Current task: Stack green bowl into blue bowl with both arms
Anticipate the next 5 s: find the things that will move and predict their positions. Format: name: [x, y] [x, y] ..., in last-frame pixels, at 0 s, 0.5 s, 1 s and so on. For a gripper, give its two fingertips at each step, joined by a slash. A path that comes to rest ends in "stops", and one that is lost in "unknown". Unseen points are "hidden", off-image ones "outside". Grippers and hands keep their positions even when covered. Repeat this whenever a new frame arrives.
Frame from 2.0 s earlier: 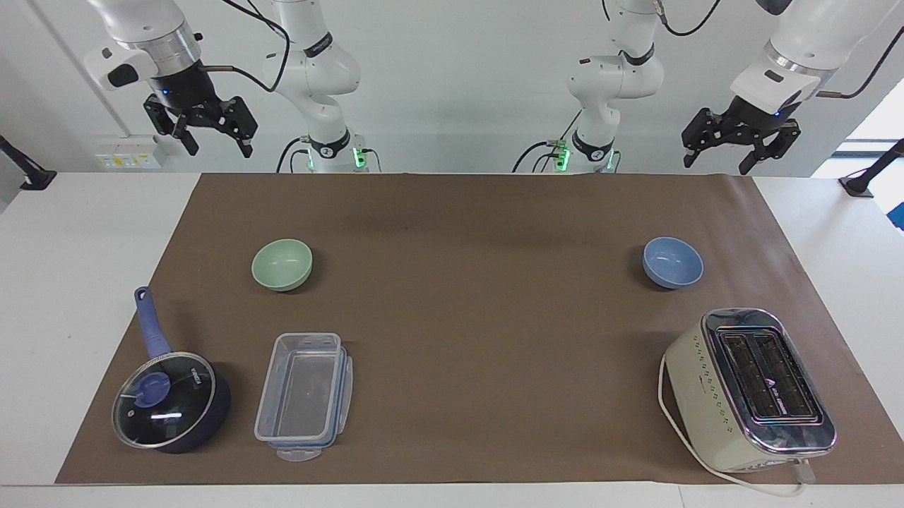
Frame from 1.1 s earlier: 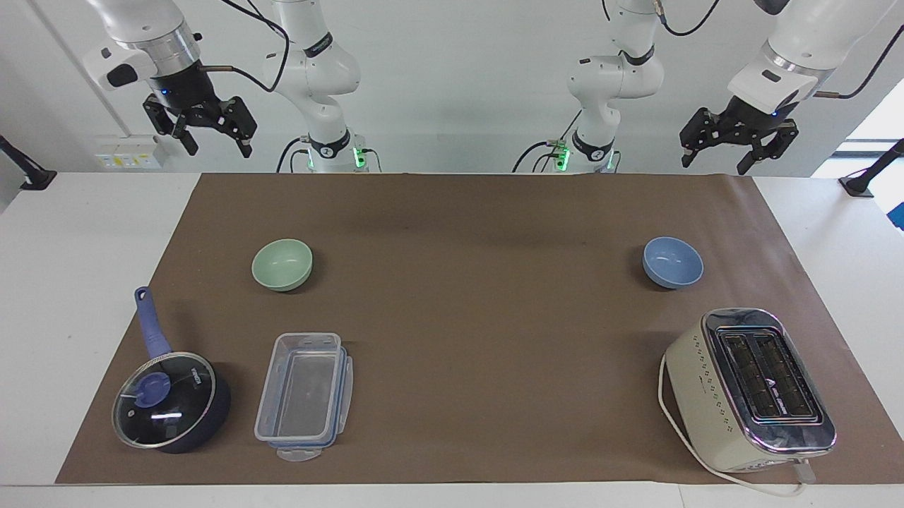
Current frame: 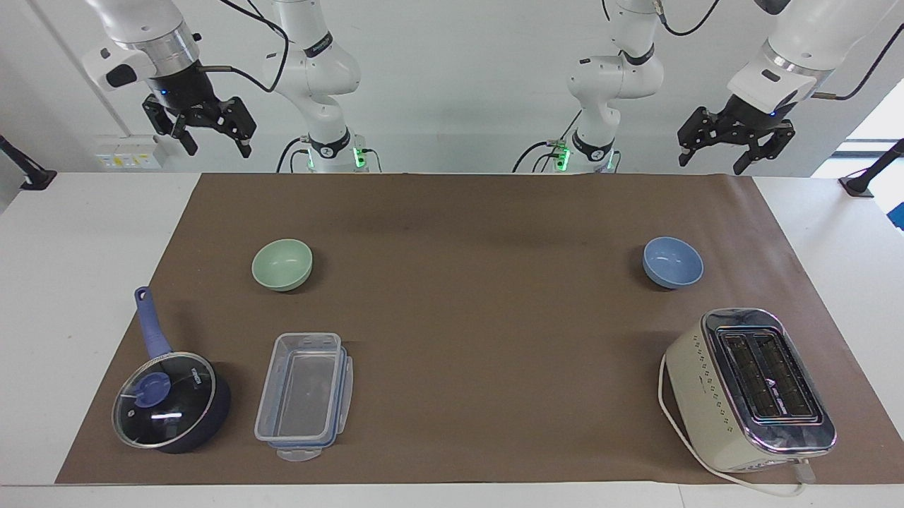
blue bowl: [672, 262] [672, 262] [672, 262] [672, 262] [672, 262] [672, 262] [668, 261] [660, 253] [605, 247] [519, 250] [456, 248]
right gripper: [682, 165]/[737, 174] [699, 185]/[752, 194] [713, 212]/[759, 227] [700, 238]/[740, 251] [688, 259]/[726, 270] [682, 268]/[712, 277] [684, 270]/[694, 274] [678, 261]/[683, 264] [623, 254]/[629, 257] [539, 255]/[545, 258] [476, 253]/[482, 255]

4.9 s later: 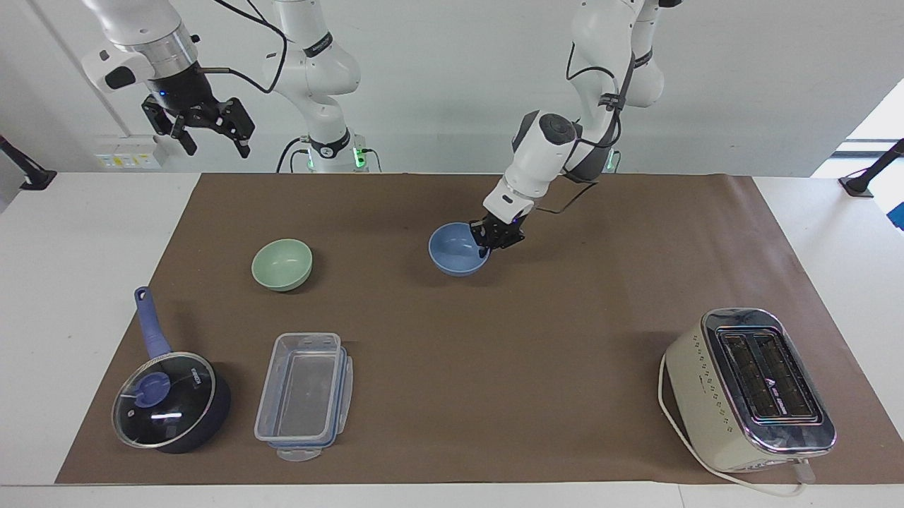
left gripper: [191, 154]/[244, 157] [191, 154]/[244, 157] [191, 154]/[244, 157] [191, 154]/[244, 157] [192, 156]/[245, 159] [199, 175]/[251, 179] [215, 230]/[262, 233] [232, 267]/[275, 267] [243, 275]/[274, 273] [254, 279]/[269, 275] [254, 278]/[260, 273]
right gripper: [479, 253]/[484, 255] [463, 253]/[469, 255] [464, 246]/[489, 250] [494, 232]/[534, 236] [570, 203]/[618, 209] [642, 175]/[695, 182] [668, 172]/[723, 177] [679, 171]/[734, 176] [687, 171]/[743, 176] stops

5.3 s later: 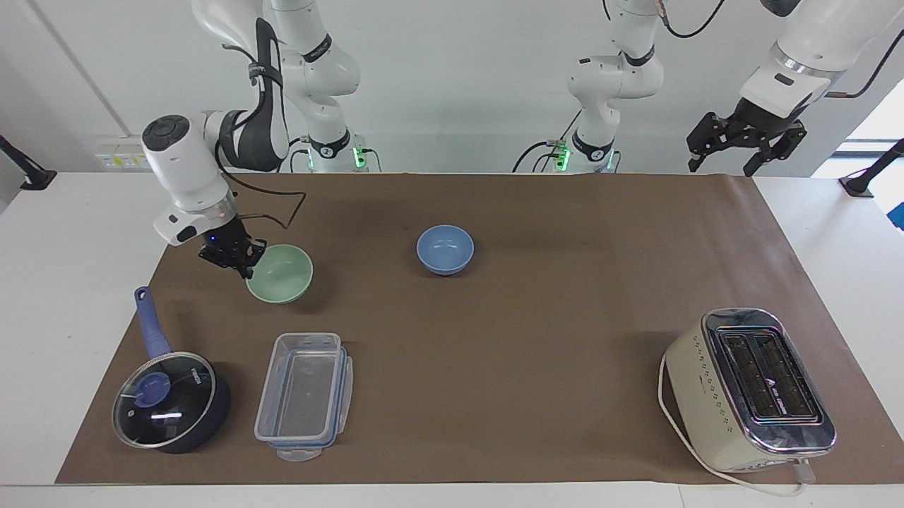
green bowl: [280, 274] [336, 257] [403, 242] [439, 235] [446, 236] [448, 236] [448, 237] [446, 243] stops
left gripper: [247, 277]/[253, 272] [302, 265]/[307, 260] [370, 251]/[376, 248] [406, 244]/[413, 241] [414, 244]/[421, 241] [418, 244]/[424, 241] [418, 245]/[424, 242] [418, 250]/[424, 247] [414, 252]/[426, 248] [393, 255]/[424, 248] [341, 245]/[385, 239]

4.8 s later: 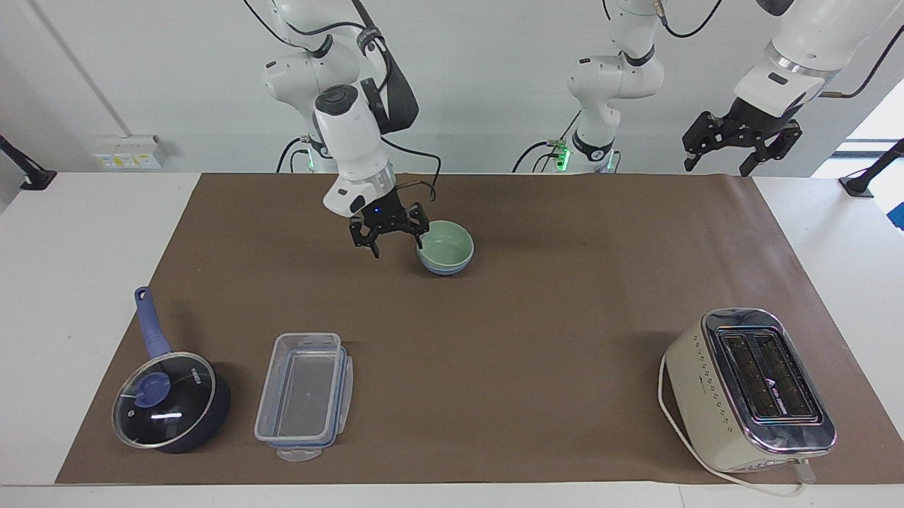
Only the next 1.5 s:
left gripper: [377, 257]/[421, 247] [298, 230]/[343, 229] [232, 208]/[276, 215] [190, 181]/[239, 189]

